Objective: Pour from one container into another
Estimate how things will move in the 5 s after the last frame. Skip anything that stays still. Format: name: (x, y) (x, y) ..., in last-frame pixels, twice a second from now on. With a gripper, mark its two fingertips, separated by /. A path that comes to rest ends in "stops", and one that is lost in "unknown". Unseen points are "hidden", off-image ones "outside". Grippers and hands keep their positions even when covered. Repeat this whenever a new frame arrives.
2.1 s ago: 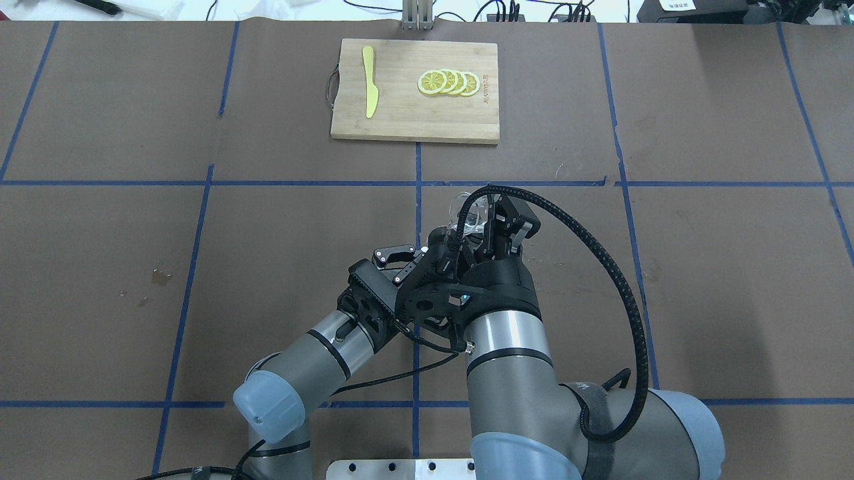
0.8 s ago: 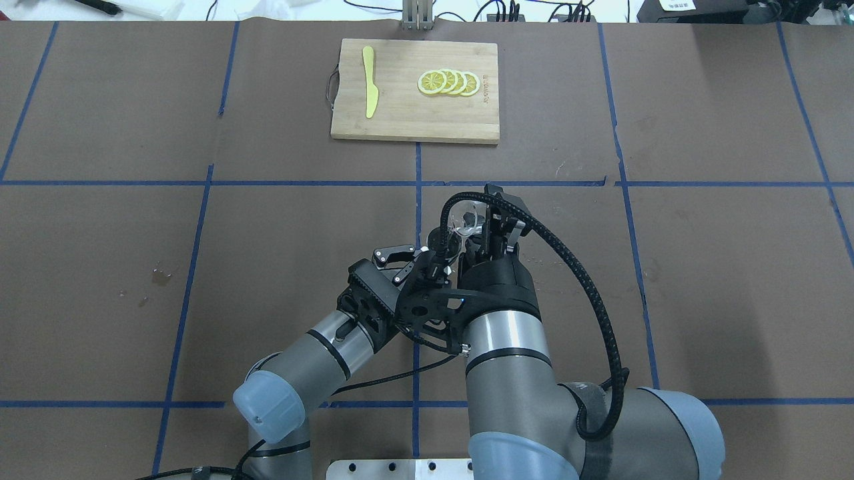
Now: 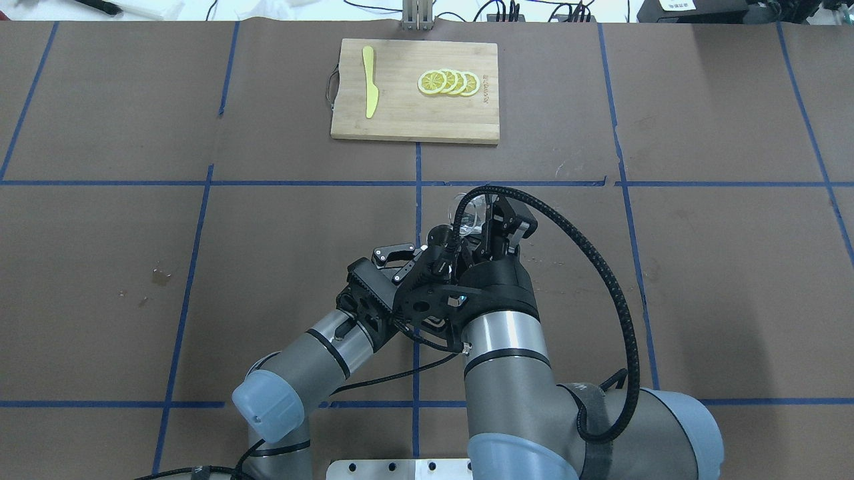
steel jigger: hidden hidden hidden (357, 218) (258, 220) (160, 221) (76, 239) (65, 254) (78, 272) (89, 288) (98, 294)
clear glass cup: (470, 216) (464, 212) (480, 200) (521, 182) (554, 174) (587, 165) stops
robot's left gripper: (450, 244)/(459, 253) (450, 244)/(459, 253) (439, 224)/(449, 233) (365, 209)/(376, 217) (291, 199)/(302, 206) (173, 211)/(185, 216) (85, 230)/(97, 235) (75, 245)/(88, 249) (91, 264)/(103, 267) (100, 282)/(111, 284) (110, 285)/(121, 288)
robot's right gripper: (470, 214)/(489, 188) (455, 211)/(483, 188) (462, 198)/(497, 183) (504, 180)/(541, 171) (541, 166)/(576, 160) (564, 164)/(599, 158) stops

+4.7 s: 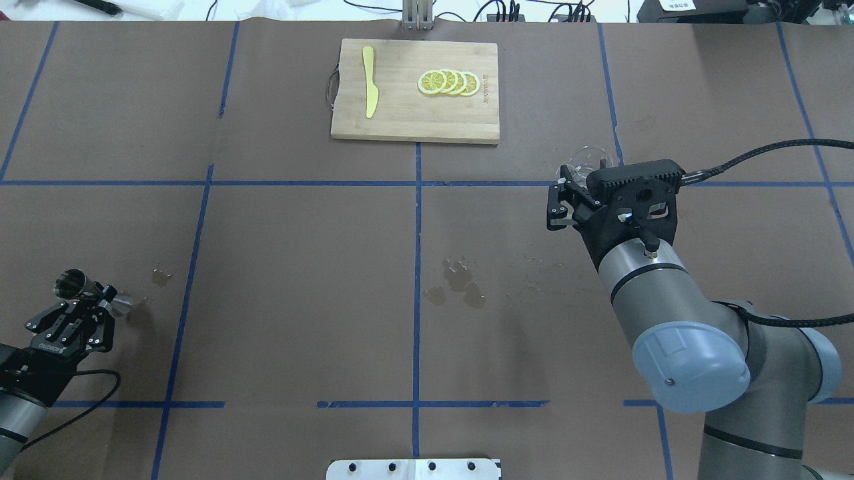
steel jigger: (93, 293) (102, 295) (108, 300) (112, 303) (114, 304) (116, 305) (116, 307) stops
robot's left gripper: (105, 285)/(115, 288) (113, 287)/(124, 290) (120, 294)/(130, 297) (123, 297)/(134, 300) (125, 297)/(135, 301) (127, 298)/(137, 302) (128, 299)/(138, 302) (129, 300)/(139, 303) (125, 300)/(146, 308) (108, 300)/(153, 317) (108, 297)/(153, 314)

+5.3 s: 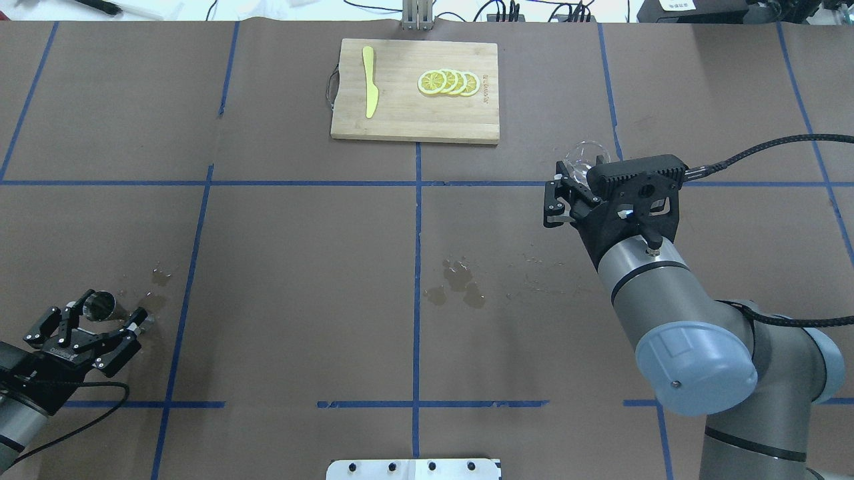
clear glass cup: (584, 165) (584, 166) (583, 166) (583, 167) (582, 169) (580, 173) (578, 179) (577, 184) (579, 190) (586, 198) (592, 206)
robot's left gripper: (100, 293)/(146, 310) (85, 288)/(131, 305) (52, 283)/(100, 303) (9, 270)/(58, 291) outside outside outside outside outside outside outside
robot's right gripper: (561, 165)/(596, 160) (560, 165)/(595, 160) (560, 166)/(595, 161) (561, 167)/(596, 162) (560, 169)/(594, 164) (558, 173)/(592, 168) (557, 179)/(590, 174) (559, 183)/(591, 180) (562, 188)/(593, 185) (561, 192)/(592, 190) (563, 195)/(593, 194)

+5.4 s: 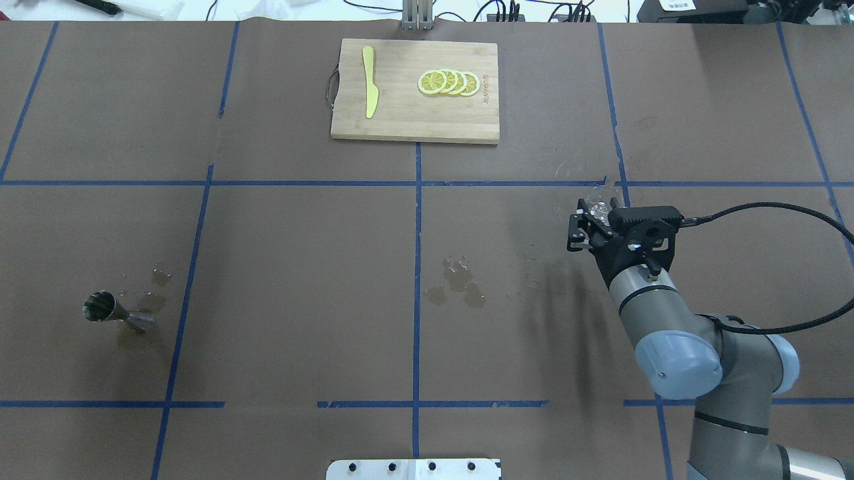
clear glass cup: (598, 212) (655, 227) (668, 250) (667, 269) (665, 274) (663, 280) stops
robot's right gripper: (583, 202)/(611, 201) (639, 219)/(667, 218) (647, 245)/(675, 245) (646, 262)/(673, 262) (642, 270)/(668, 269) (639, 275)/(665, 274) stops

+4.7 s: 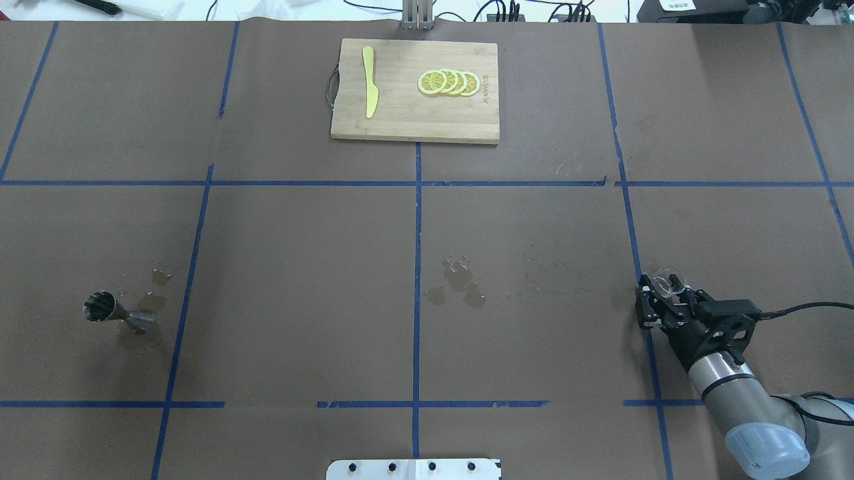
robot's right gripper: (643, 278)/(668, 277) (640, 279)/(671, 278) (637, 279)/(672, 278) (632, 282)/(679, 281) (650, 293)/(698, 289) (682, 305)/(732, 299) (729, 285)/(781, 277) (801, 234)/(851, 225) outside outside outside

